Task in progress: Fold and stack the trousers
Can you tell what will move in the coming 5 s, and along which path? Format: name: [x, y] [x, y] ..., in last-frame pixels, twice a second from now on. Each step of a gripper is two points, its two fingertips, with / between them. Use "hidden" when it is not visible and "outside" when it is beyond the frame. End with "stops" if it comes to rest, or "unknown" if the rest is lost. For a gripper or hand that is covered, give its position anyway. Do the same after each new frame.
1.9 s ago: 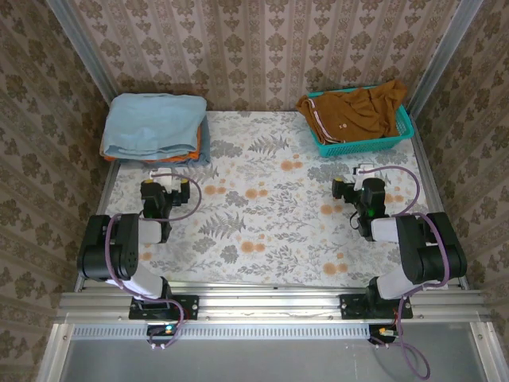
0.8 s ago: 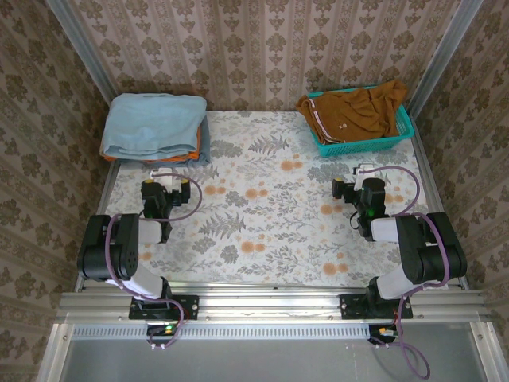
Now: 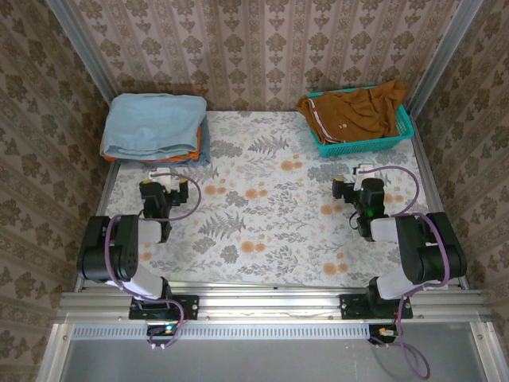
brown trousers: [353, 114] [353, 114] [353, 114] [353, 114] [354, 113] [355, 112] [351, 106] [340, 94] [304, 109] [281, 164] [277, 177]
robot's left gripper: [153, 180]/[181, 180] [128, 147]/[161, 140] [152, 176]/[169, 166] [180, 186]/[197, 179] [186, 183]/[202, 177] [195, 183]/[211, 179] [203, 182]/[218, 179] [206, 183]/[221, 181] [197, 187]/[214, 185] [163, 191]/[184, 183] [211, 217]/[240, 220]
robot's right gripper: [339, 179]/[367, 178] [339, 111]/[372, 115] [320, 126]/[345, 128] [300, 117]/[326, 117] [312, 117]/[318, 118] [317, 113]/[317, 113] [329, 91]/[329, 91] [325, 61]/[326, 61] [277, 61]/[278, 61] [219, 178]/[239, 162] [320, 150]/[348, 155]

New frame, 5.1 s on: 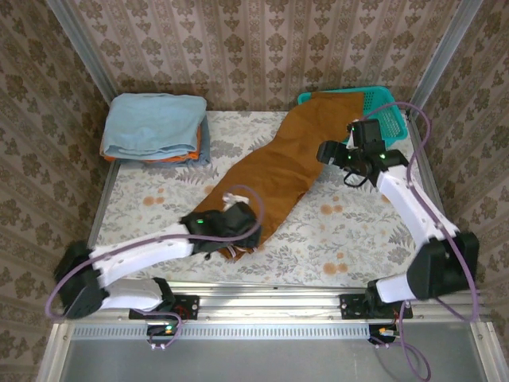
brown trousers: [277, 177] [277, 175] [269, 167] [286, 166] [290, 178] [268, 200] [240, 208] [235, 208] [231, 208] [238, 211] [253, 215]
robot's left gripper: [224, 223]/[253, 231] [236, 241]/[243, 243] [213, 206]/[214, 206] [202, 184]/[202, 184] [190, 172]/[191, 172] [164, 178]/[164, 178] [135, 193]/[135, 193] [116, 192]/[116, 191] [116, 187]/[117, 187] [112, 184]/[112, 183] [110, 179]/[110, 179]
robot's right gripper: [322, 153]/[347, 161] [311, 163]/[320, 168] [317, 128]/[318, 129] [327, 111]/[328, 111] [340, 123]/[341, 122] [319, 179]/[321, 179] [330, 201]/[354, 203] [342, 199]/[363, 211] [339, 202]/[339, 202] [367, 187]/[367, 187] [382, 182]/[382, 182]

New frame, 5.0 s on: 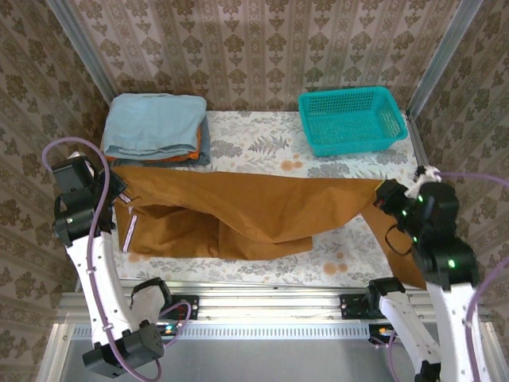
brown trousers: [253, 215] [244, 213] [238, 212] [236, 211] [235, 211] [235, 211] [230, 209] [219, 202] [212, 195] [205, 188] [208, 184]
robot's left gripper: [110, 179]/[110, 179] [108, 176]/[108, 176] [107, 173]/[107, 173] [109, 171]/[109, 171] [109, 170]/[109, 170] [110, 169]/[110, 168] [113, 168]/[113, 167] [89, 157]/[89, 156] [84, 160]/[84, 159] [98, 143]/[98, 143] [113, 127]/[113, 126]
robot's right gripper: [383, 183]/[383, 183] [345, 161]/[360, 168] [344, 204]/[360, 215] [332, 231]/[348, 239] [353, 217]/[353, 217] [349, 237]/[365, 251] [354, 249]/[354, 250] [412, 180]/[412, 180] [432, 173]/[432, 173] [412, 156]/[412, 157] [396, 137]/[399, 149]

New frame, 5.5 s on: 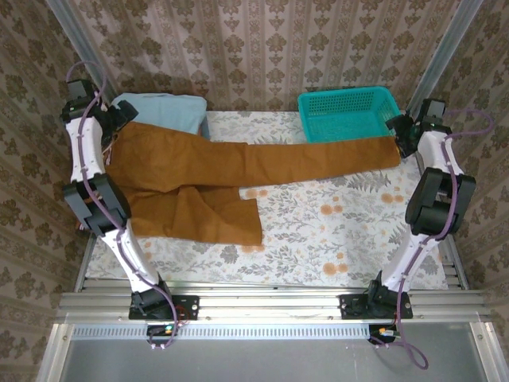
brown trousers: [212, 180] [212, 180] [212, 180] [212, 180] [217, 180] [230, 182] [237, 186] [239, 188] [242, 190] [255, 200] [256, 204]
robot's left gripper: [113, 133]/[133, 115] [142, 150]/[167, 136] [151, 198]/[174, 184] [149, 198]/[171, 183] [151, 195]/[171, 182] [159, 185]/[178, 174] [173, 183]/[194, 174] [201, 209]/[222, 202] [223, 233]/[245, 228] [262, 251]/[284, 250] [220, 229]/[238, 223]
robot's right gripper: [389, 127]/[397, 146] [301, 159]/[318, 169] [253, 220]/[267, 222] [257, 225]/[257, 225] [287, 203]/[287, 203] [390, 189]/[390, 189] [421, 195]/[429, 205] [315, 195]/[315, 195] [315, 224]/[315, 224] [356, 222]/[356, 222] [330, 205]/[330, 205]

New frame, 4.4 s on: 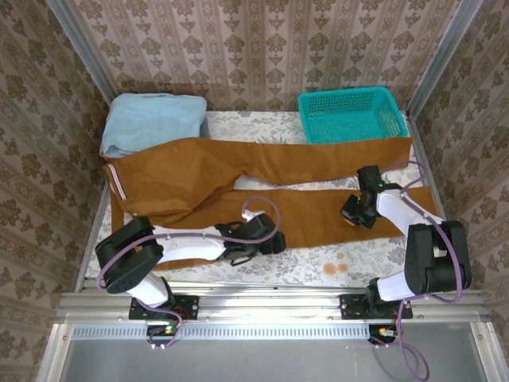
brown trousers: [254, 199] [256, 204] [258, 207] [264, 217] [264, 217] [264, 219] [264, 227] stops
robot's left gripper: [258, 245]/[280, 243] [232, 242]/[250, 239] [214, 229]/[231, 223] [190, 241]/[206, 232] [214, 189]/[238, 183] [229, 177]/[230, 177] [216, 194]/[216, 194] [207, 201]/[207, 201] [209, 199]/[209, 199] [209, 197]/[209, 197] [201, 196]/[220, 196]
robot's right gripper: [348, 219]/[348, 219] [346, 210]/[346, 210] [301, 221]/[301, 221] [314, 247]/[314, 247] [343, 177]/[359, 189] [349, 174]/[365, 187] [357, 171]/[372, 185] [371, 182]/[384, 198] [369, 187]/[369, 187] [381, 182]/[381, 182] [379, 175]/[391, 189]

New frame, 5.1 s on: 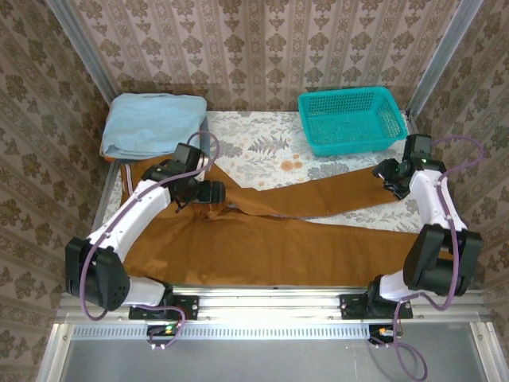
robot's left gripper: [198, 195]/[220, 195] [182, 187]/[209, 185] [176, 185]/[203, 181] [172, 188]/[199, 183] [176, 190]/[203, 184] [187, 205]/[211, 194] [165, 208]/[182, 188] [139, 216]/[150, 192] [180, 183]/[203, 170] [202, 199]/[226, 190] [201, 200]/[221, 187]
robot's right gripper: [378, 175]/[391, 189] [360, 193]/[363, 196] [380, 191]/[385, 196] [309, 193]/[309, 193] [367, 199]/[367, 199] [334, 185]/[343, 190] [320, 195]/[331, 200] [297, 182]/[308, 185] [304, 192]/[317, 195] [315, 197]/[315, 197] [327, 195]/[327, 195]

